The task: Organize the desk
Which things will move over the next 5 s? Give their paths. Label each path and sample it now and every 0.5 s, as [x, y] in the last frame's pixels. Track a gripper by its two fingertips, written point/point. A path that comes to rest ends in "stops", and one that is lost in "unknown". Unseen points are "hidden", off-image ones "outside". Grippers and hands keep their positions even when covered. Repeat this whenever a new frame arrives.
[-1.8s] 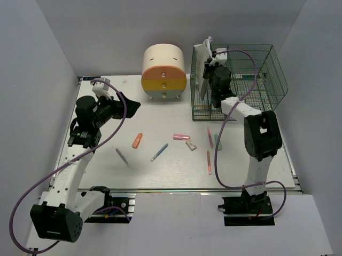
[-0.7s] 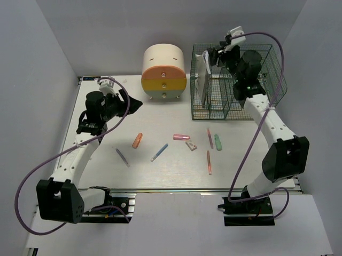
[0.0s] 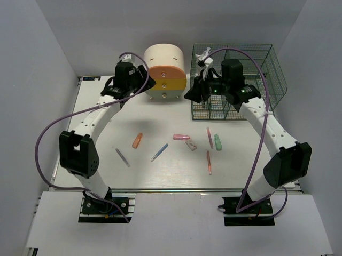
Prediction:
orange drawer: [164, 72] [164, 72] [164, 72] [164, 72] [163, 72] [163, 76] [162, 79] stops
robot's left gripper: [146, 86]/[154, 82] [159, 83]/[165, 80] [160, 79]/[167, 76] [160, 77]/[166, 75] [162, 78]/[165, 76] [160, 88]/[163, 86] [159, 90]/[168, 86] [153, 95]/[164, 90] [139, 107]/[146, 105] [125, 126]/[137, 121] [123, 130]/[135, 124]
robot's right gripper: [184, 96]/[187, 93] [189, 100]/[189, 100] [191, 101]/[191, 101] [192, 101]/[192, 101] [192, 101]/[192, 101] [193, 102]/[193, 102] [190, 104]/[194, 101] [188, 113]/[192, 105] [190, 136]/[191, 133] [189, 146]/[194, 141] [186, 145]/[194, 141]

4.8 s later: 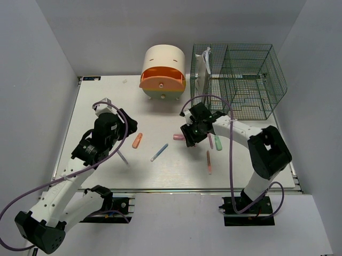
small beige eraser: [191, 145] hidden hidden [176, 107] [162, 72] [161, 68] hidden hidden hidden hidden hidden
robot's left gripper: [124, 127]/[136, 122] [123, 130]/[134, 124] [123, 130]/[134, 124] [126, 129]/[137, 123] [126, 129]/[137, 124] [127, 129]/[138, 124] [128, 129]/[139, 124] [129, 129]/[140, 124] [135, 126]/[136, 125] stops
robot's right gripper: [187, 146]/[194, 142] [188, 146]/[195, 142] [191, 147]/[195, 144] [176, 106]/[179, 100] [160, 75]/[163, 70] [160, 69]/[163, 64] [159, 72]/[163, 66] [159, 71]/[166, 64] [163, 74]/[163, 74] [165, 84]/[165, 84] [167, 80]/[167, 80]

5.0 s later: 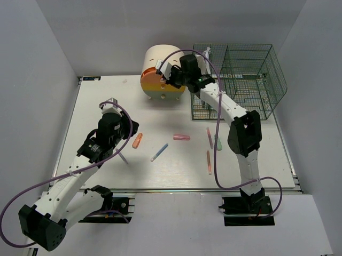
robot's left gripper: [135, 124]/[137, 124] [136, 124]/[138, 123] [137, 124]/[142, 122] [148, 118]/[155, 116] [156, 100]/[162, 96] [161, 92]/[166, 89] [163, 88]/[166, 86] [162, 92]/[165, 90] [160, 100]/[164, 97] [157, 101]/[165, 96] [144, 115]/[150, 112]
robot's right gripper: [167, 79]/[167, 79] [169, 75]/[169, 75] [169, 75]/[169, 75] [166, 91]/[169, 83] [176, 95]/[176, 95] [182, 91]/[182, 91] [183, 91]/[183, 91] [184, 95]/[184, 95] [183, 99]/[185, 97] [182, 111]/[184, 104] [187, 142]/[185, 131]

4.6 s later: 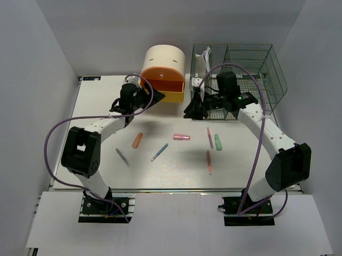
short pink highlighter: [182, 137] [182, 137] [182, 137] [182, 137] [181, 137] [165, 87] [165, 83] [168, 87] stops
short orange highlighter: [137, 140] [137, 140] [137, 140] [137, 140] [137, 140] [137, 140] [137, 140] [137, 140] [137, 140] [137, 140] [140, 129]
robot's left gripper: [156, 101]/[164, 96] [136, 119]/[146, 115] [121, 134]/[132, 128] [120, 136]/[131, 131] [123, 140]/[136, 136] [127, 145]/[140, 142] [127, 143]/[141, 141] [128, 145]/[142, 144] [130, 140]/[140, 139] [133, 138]/[141, 138] [135, 139]/[139, 139]
robot's right gripper: [183, 116]/[183, 112] [188, 148]/[186, 136] [183, 146]/[183, 135] [181, 142]/[182, 133] [181, 139]/[181, 136] [164, 87]/[165, 82] [164, 86]/[165, 82] [166, 85]/[169, 77] [172, 100]/[172, 99] [176, 112]/[176, 110] [178, 111]/[178, 108]

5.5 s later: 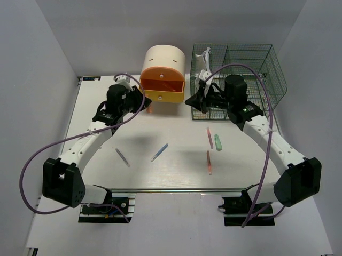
short orange highlighter: [149, 105] [156, 81] [154, 77] hidden hidden hidden hidden hidden hidden hidden hidden
short green highlighter: [218, 142] [218, 142] [218, 142] [218, 142] [218, 142] [218, 142] hidden hidden hidden hidden [173, 74]
robot's left gripper: [147, 102]/[150, 101] [154, 79]/[156, 76] [151, 75]/[153, 72] [151, 75]/[154, 70] [147, 80]/[151, 78] [134, 116]/[142, 114] [128, 123]/[137, 121] [128, 124]/[137, 121] [129, 125]/[137, 122] [132, 123]/[140, 121] [131, 122]/[139, 120]
robot's right gripper: [185, 102]/[185, 102] [191, 103]/[191, 103] [193, 106]/[194, 104] [195, 108]/[196, 107] [207, 132]/[207, 132] [212, 143]/[218, 139] [217, 147]/[223, 144] [216, 142]/[222, 139] [218, 140]/[221, 138] [197, 108]/[198, 104] [171, 78]/[173, 74]

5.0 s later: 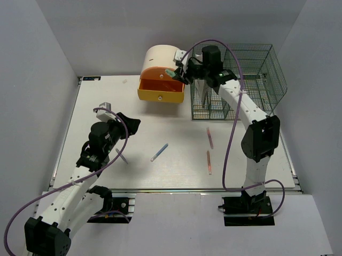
yellow drawer: [161, 91] [161, 91] [161, 91] [161, 91] [162, 89] [163, 85] [163, 84] stops
robot's left gripper: [131, 122]/[139, 120] [130, 123]/[139, 121] [130, 123]/[139, 121] [130, 124]/[138, 122] [130, 125]/[138, 122] [130, 125]/[138, 122] [130, 125]/[138, 122] [133, 124]/[141, 122] [135, 121]/[143, 118] [150, 114]/[153, 112] [162, 100]/[165, 96]
robot's right gripper: [173, 77]/[174, 73] [168, 83]/[170, 78] [167, 82]/[167, 82] [163, 92]/[163, 92] [166, 94]/[166, 94] [168, 90]/[168, 90] [169, 89]/[169, 89] [166, 83]/[166, 83] [167, 92]/[167, 92] [175, 89]/[175, 88] [182, 97]/[183, 96]

